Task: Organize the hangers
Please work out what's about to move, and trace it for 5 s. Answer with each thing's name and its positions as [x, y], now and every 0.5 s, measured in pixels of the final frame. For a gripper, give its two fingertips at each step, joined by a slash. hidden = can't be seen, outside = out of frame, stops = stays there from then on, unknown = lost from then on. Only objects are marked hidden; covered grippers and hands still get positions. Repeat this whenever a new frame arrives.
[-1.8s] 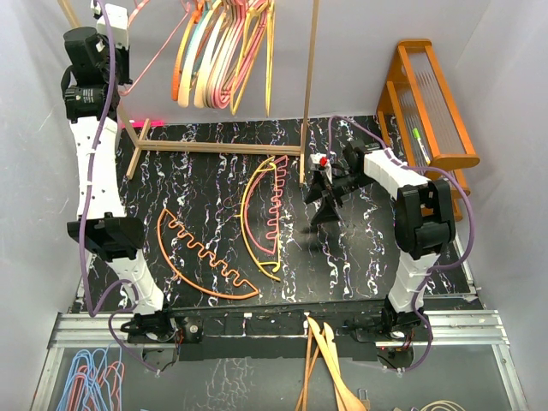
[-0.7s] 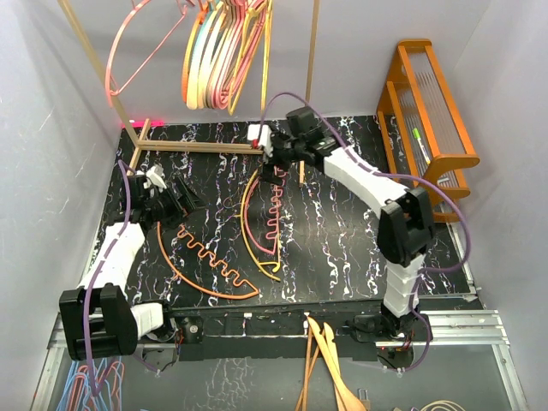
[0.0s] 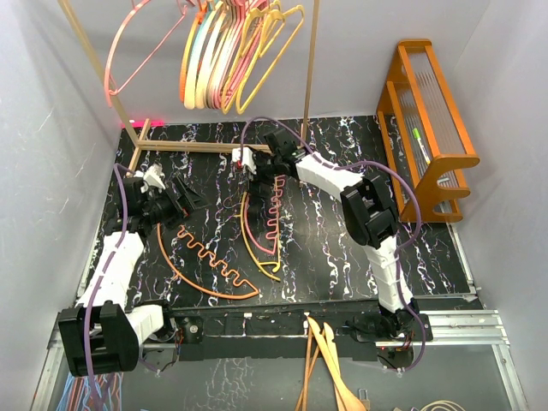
yellow hanger: [262, 219] [262, 220] [262, 219] [259, 220] [254, 222] [256, 223] [270, 220] [280, 216] [280, 211] [277, 207] [277, 208]
pink wavy hanger: [265, 205] [265, 210] [265, 205] [266, 210] [268, 219] [275, 229] [290, 232] [296, 217] [291, 199] [287, 197] [287, 196]
orange wavy hanger: [200, 260] [200, 260] [200, 260] [192, 261] [182, 261] [176, 261] stops
left gripper: [207, 204]/[178, 226] [209, 205]/[178, 227] [209, 206]/[179, 228] [210, 208]/[183, 227] [212, 210]/[187, 227] [226, 216]/[204, 230] [250, 231]/[231, 239] [256, 242]/[243, 246] [249, 237]/[243, 240] [241, 229]/[235, 234] [241, 229]/[235, 234]
right gripper: [251, 190]/[266, 196] [246, 192]/[255, 193] [249, 190]/[258, 191] [260, 186]/[268, 188] [273, 181]/[281, 183] [290, 180]/[297, 183] [308, 183]/[315, 185] [316, 182]/[326, 187] [320, 173]/[329, 191] [307, 150]/[306, 178] [272, 134]/[268, 156]

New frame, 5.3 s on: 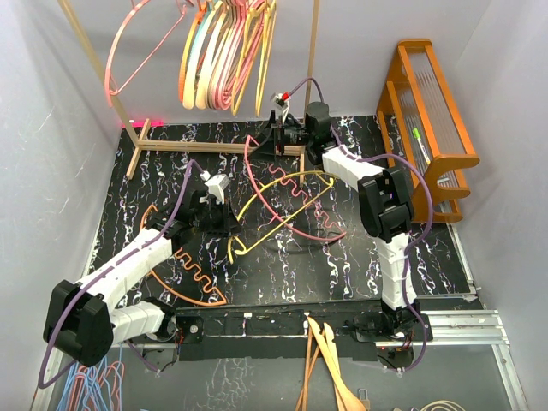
yellow hanger: [277, 208] [278, 209] [282, 209] [302, 220] [316, 233] [304, 236] [282, 235] [229, 210] [176, 185] [170, 172] [212, 187]
pink wavy hanger: [288, 195] [289, 197] [292, 187] [306, 189] [320, 200] [319, 192] [316, 173] [314, 174] [313, 175] [296, 207] [307, 211]
left gripper: [241, 229]/[235, 234] [243, 231]/[237, 235] [249, 239]/[243, 242] [268, 254]/[262, 256] [279, 262]/[272, 263] [269, 262]/[262, 264] [251, 260]/[245, 262] [212, 237]/[205, 239] [173, 213]/[166, 215] [156, 197]/[149, 198] [179, 216]/[172, 218]
right gripper: [258, 134]/[252, 154] [253, 142]/[252, 151] [265, 133]/[265, 138] [281, 134]/[280, 141] [290, 143]/[287, 151] [300, 131]/[296, 139] [310, 111]/[307, 118] [293, 133]/[293, 139] [275, 156]/[278, 161] [284, 212]/[304, 223] [281, 179]/[287, 203]

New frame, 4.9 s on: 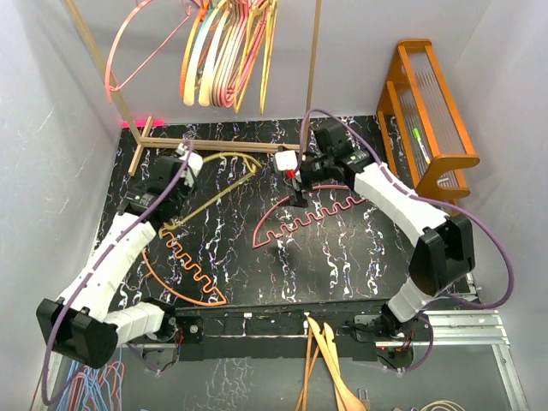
yellow hanger: [208, 185] [240, 198] [265, 207] [285, 199] [291, 203] [280, 200] [210, 162] [174, 124] [154, 86] [165, 53] [168, 40]
left gripper: [177, 214]/[170, 217] [193, 226]/[186, 229] [215, 234]/[208, 237] [230, 225]/[217, 232] [240, 220]/[224, 226] [229, 220]/[222, 224] [179, 201]/[172, 207] [157, 174]/[150, 178] [146, 143]/[139, 147] [154, 110]/[147, 113] [160, 108]/[146, 111]
right gripper: [285, 182]/[292, 205] [253, 160]/[257, 190] [258, 171]/[258, 190] [284, 170]/[284, 182] [292, 171]/[296, 184] [295, 169]/[298, 185] [291, 146]/[295, 181] [291, 146]/[295, 181] [292, 146]/[297, 181] [296, 149]/[300, 183] [300, 154]/[302, 185]

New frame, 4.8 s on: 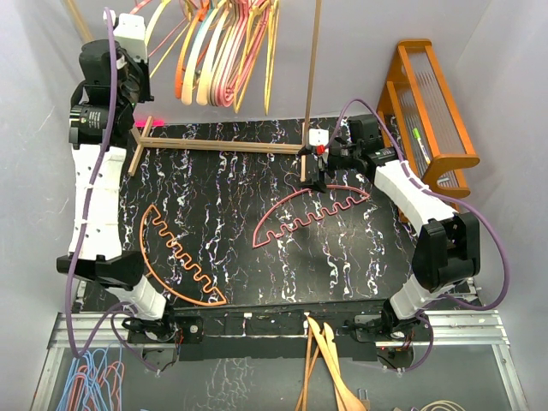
yellow hanger: [164, 39] [173, 42] [174, 46] stops
pink wavy hanger: [307, 211] [307, 211] [307, 211] [307, 211] [305, 210] [308, 215] [317, 223] [317, 219] [317, 217] [313, 217] [271, 205]
left gripper: [152, 97]/[145, 99] [169, 122]/[148, 124] [192, 175]/[163, 181] [213, 216]/[189, 227] [229, 213]/[208, 224] [249, 221]/[226, 227] [265, 223]/[244, 227] [274, 233]/[256, 237] [275, 235]/[262, 239] [273, 235]/[264, 238] [237, 229]/[229, 233]
right gripper: [298, 152]/[301, 185] [303, 155]/[303, 185] [311, 174]/[315, 197] [313, 194]/[323, 206] [306, 191]/[315, 197] [312, 193]/[318, 197] [320, 200]/[326, 202] [320, 195]/[326, 197] [322, 193]/[328, 195] [320, 194]/[326, 196] [317, 167]/[320, 187]

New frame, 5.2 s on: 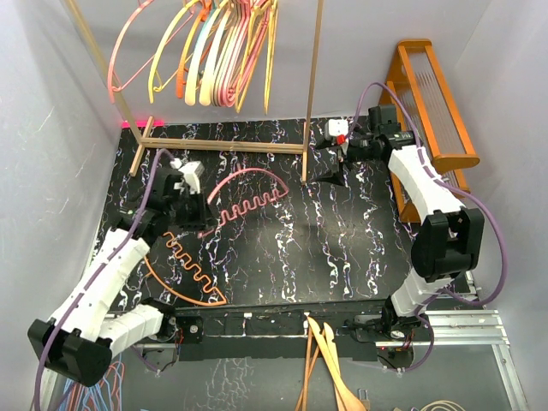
plain pink hanger: [146, 45] [146, 45] [146, 45] [163, 47] [155, 46] [156, 46] [158, 45] [158, 46] [158, 47] [158, 47] [155, 41]
pink wavy hanger: [245, 197] [172, 171] [118, 123] [151, 81] [132, 58] [133, 40] [139, 43] [139, 43] [137, 40] [136, 37] [137, 32]
left gripper: [214, 224]/[206, 229] [162, 198]/[155, 202] [124, 163]/[117, 167] [136, 142]/[129, 147] [121, 128]/[114, 131] [119, 104]/[112, 107] [122, 96]/[116, 99] [122, 97]/[115, 100] [120, 101]/[113, 103] [118, 101]/[111, 103] [119, 89]/[112, 92]
right gripper: [316, 147]/[317, 180] [318, 151]/[319, 185] [318, 158]/[320, 193] [318, 163]/[320, 199] [318, 165]/[320, 199] [317, 167]/[318, 199] [316, 168]/[318, 199] stops

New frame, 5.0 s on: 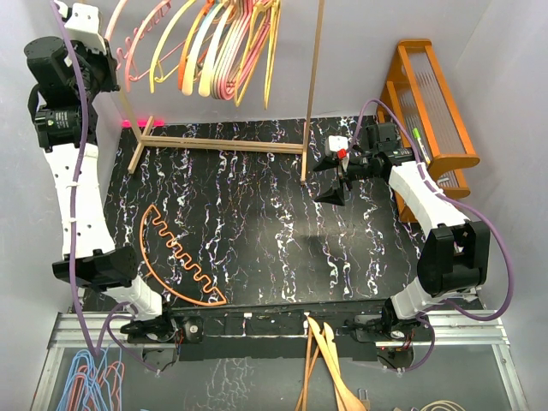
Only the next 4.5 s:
plain pink hanger: [155, 40] [154, 46] [161, 53] [162, 51] stops
yellow hanger: [175, 42] [170, 47] [171, 54] [173, 52] stops
pink wavy hanger: [137, 32] [140, 41] [146, 47] [145, 49] stops
orange wavy hanger: [176, 261] [176, 261] [176, 261] [176, 261] [176, 261] [181, 256] [201, 241] [225, 235] [241, 244] [257, 252]
left gripper: [119, 88]/[112, 91] [123, 94]/[116, 97] [144, 120]/[123, 123] [94, 192]/[96, 195] [44, 265]/[69, 269] [39, 252]/[69, 262] [45, 245]/[74, 257] [76, 238]/[93, 253] [132, 232]/[126, 252] [189, 225]/[160, 250]
right gripper: [313, 170]/[313, 200] [312, 171]/[313, 202] [311, 172]/[312, 203] [245, 207]/[247, 233] [178, 242]/[181, 264] [169, 240]/[174, 257] [192, 216]/[201, 228] [224, 207]/[236, 216] [249, 210]/[263, 219] [273, 214]/[291, 222]

